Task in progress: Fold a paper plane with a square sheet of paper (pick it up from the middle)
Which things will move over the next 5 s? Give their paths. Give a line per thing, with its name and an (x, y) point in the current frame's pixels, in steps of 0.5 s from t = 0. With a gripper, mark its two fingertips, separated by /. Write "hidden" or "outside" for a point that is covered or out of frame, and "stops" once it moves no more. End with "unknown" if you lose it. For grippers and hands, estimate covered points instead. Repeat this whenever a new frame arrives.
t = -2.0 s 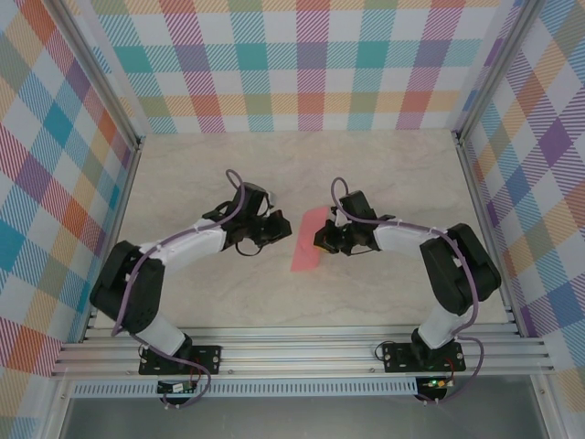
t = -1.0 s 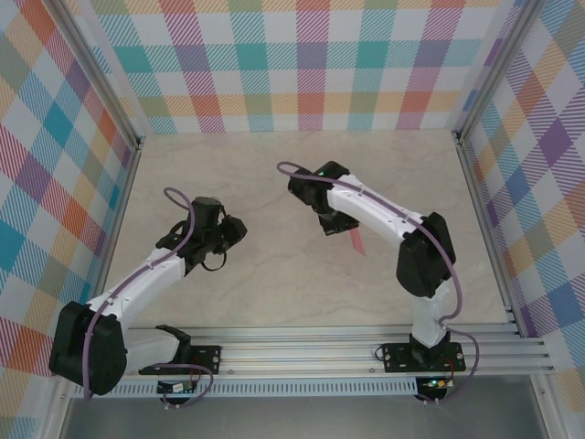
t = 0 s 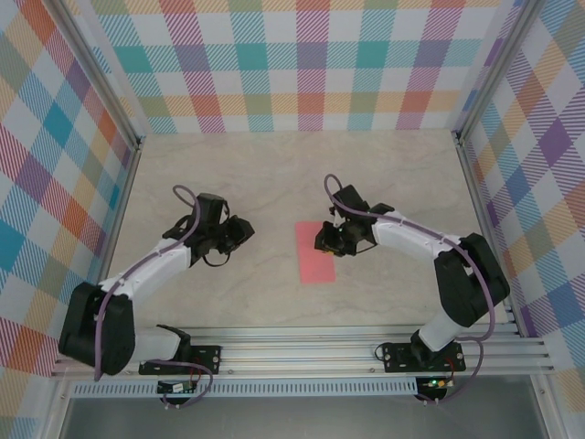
robot's left gripper: (249, 235)/(252, 232) (293, 226)/(295, 225) (307, 227)/(307, 227) (307, 232)/(307, 232) (306, 234)/(307, 234) (306, 235)/(307, 235) (307, 235)/(307, 235) (307, 235)/(307, 235) (302, 233)/(307, 231) (292, 241)/(302, 239) (295, 254)/(307, 259)
robot's right gripper: (316, 248)/(322, 250) (304, 264)/(307, 266) (310, 258)/(315, 261) (325, 261)/(334, 266) (327, 271)/(338, 277) (326, 273)/(337, 279) (318, 259)/(330, 267) (319, 252)/(328, 257) (321, 257)/(322, 257) (316, 256)/(319, 259) (314, 254)/(315, 255)

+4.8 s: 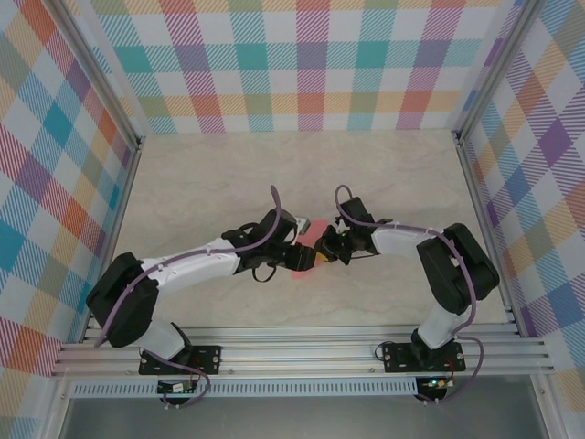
robot's left gripper: (300, 254)/(312, 258) (301, 262)/(313, 271) (305, 267)/(316, 279) (310, 265)/(313, 268) (311, 267)/(311, 267) (310, 267)/(310, 267) (314, 267)/(314, 267) (314, 269)/(314, 269) (311, 271)/(311, 271) (304, 270)/(304, 270) (301, 267)/(301, 267)
robot's right gripper: (314, 253)/(314, 254) (313, 254)/(314, 255) (313, 255)/(314, 256) (313, 257)/(315, 258) (316, 252)/(324, 258) (331, 244)/(343, 253) (329, 237)/(334, 240) (317, 232)/(320, 234) (311, 238)/(314, 240) stops

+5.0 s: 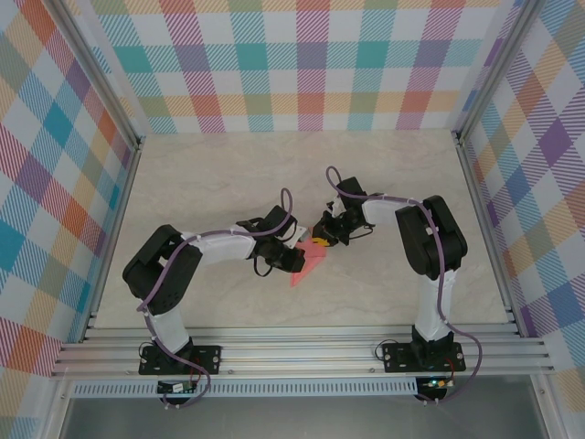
robot's right gripper: (312, 240)/(314, 242) (312, 240)/(314, 242) (312, 240)/(314, 242) (312, 240)/(314, 242) (312, 240)/(314, 242) (312, 240)/(314, 242) (312, 240)/(314, 242) (311, 239)/(315, 242) (323, 233)/(324, 234) (307, 253)/(307, 253) (309, 257)/(310, 258)

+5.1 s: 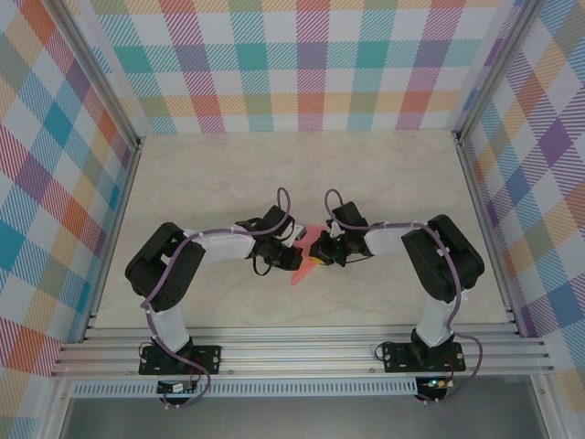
robot's left gripper: (298, 265)/(298, 265) (299, 264)/(299, 264) (299, 264)/(299, 264) (299, 264)/(299, 264) (294, 263)/(299, 265) (302, 248)/(303, 248) (309, 265)/(309, 265) (310, 268)/(311, 268) (306, 274)/(307, 274) (302, 279)/(302, 279) (294, 290)/(294, 290)

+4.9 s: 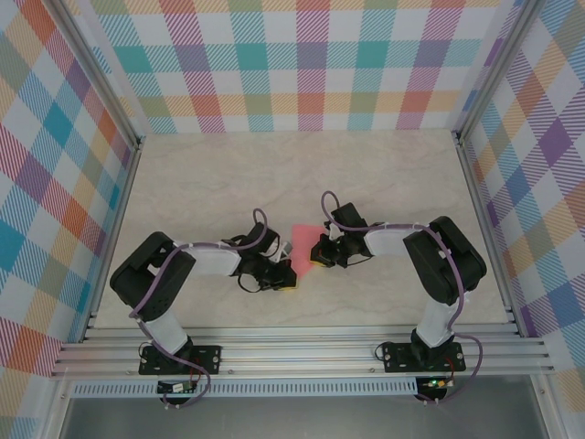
robot's left gripper: (296, 287)/(296, 287) (297, 270)/(298, 270) (299, 277)/(299, 277) (298, 277)/(298, 277) (299, 277)/(299, 277) (299, 277)/(299, 277) (299, 277)/(299, 277) (299, 278)/(299, 278) (288, 294)/(288, 293) (293, 259)/(295, 259) (295, 257)/(296, 257)
robot's right gripper: (312, 260)/(312, 260) (312, 260)/(312, 260) (312, 260)/(312, 260) (310, 251)/(311, 252) (310, 262)/(310, 262) (325, 250)/(326, 250) (316, 248)/(317, 249) (313, 257)/(313, 257) (312, 257)/(313, 257) (321, 238)/(328, 243) (322, 244)/(332, 250)

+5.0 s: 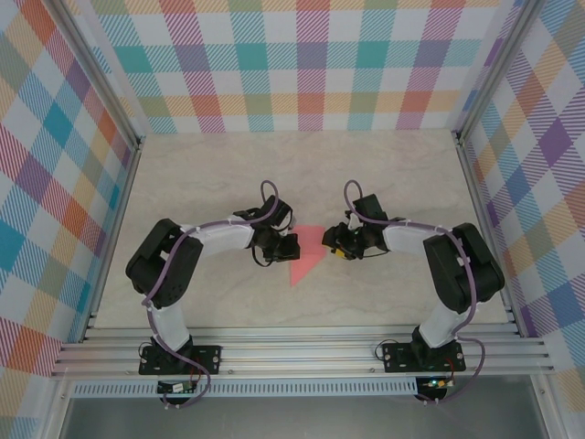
robot's left gripper: (295, 257)/(297, 257) (293, 258)/(294, 258) (293, 258)/(295, 258) (293, 258)/(297, 257) (286, 243)/(296, 243) (291, 266)/(304, 269) (289, 272)/(304, 275) (286, 275)/(301, 278) (286, 277)/(297, 280) (285, 276)/(295, 279) (284, 277)/(291, 279)
robot's right gripper: (323, 244)/(332, 250) (317, 246)/(326, 253) (312, 239)/(320, 245) (314, 234)/(316, 235) (319, 244)/(319, 245) (308, 227)/(314, 231) (303, 237)/(308, 241) stops

